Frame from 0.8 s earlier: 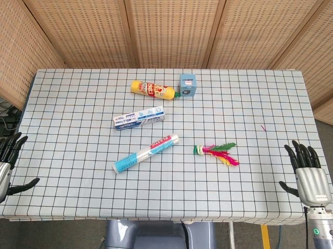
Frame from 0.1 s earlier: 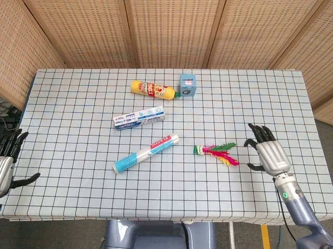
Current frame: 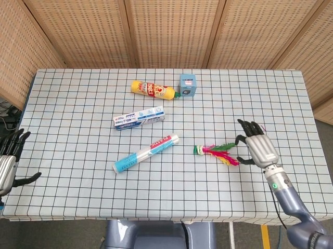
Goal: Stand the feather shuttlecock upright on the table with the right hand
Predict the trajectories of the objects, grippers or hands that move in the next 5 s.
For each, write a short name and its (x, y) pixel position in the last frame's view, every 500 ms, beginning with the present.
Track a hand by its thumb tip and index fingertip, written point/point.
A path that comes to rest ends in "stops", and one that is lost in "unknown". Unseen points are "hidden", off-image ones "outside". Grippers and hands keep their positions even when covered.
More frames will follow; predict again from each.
feather shuttlecock: (216, 153) (216, 153) (216, 153) (216, 153) (216, 153) (218, 149) (228, 142) (232, 143) (227, 150) (221, 150) (220, 149)
left robot hand: (41, 173)/(30, 132) (44, 171)/(34, 132) (45, 171)/(36, 131) (45, 171)/(36, 131) (45, 171)/(36, 131) (45, 172)/(36, 132) (45, 173)/(36, 132) (45, 173)/(36, 132) (46, 174)/(37, 133) stops
right robot hand: (237, 158)/(236, 144) (226, 154)/(224, 145) (223, 155)/(221, 147) (224, 155)/(222, 148) (223, 153)/(223, 150) (225, 149)/(224, 146) (230, 142)/(228, 139) (234, 144)/(232, 141) (225, 152)/(222, 150) (222, 154)/(217, 150) (257, 167)/(258, 135)

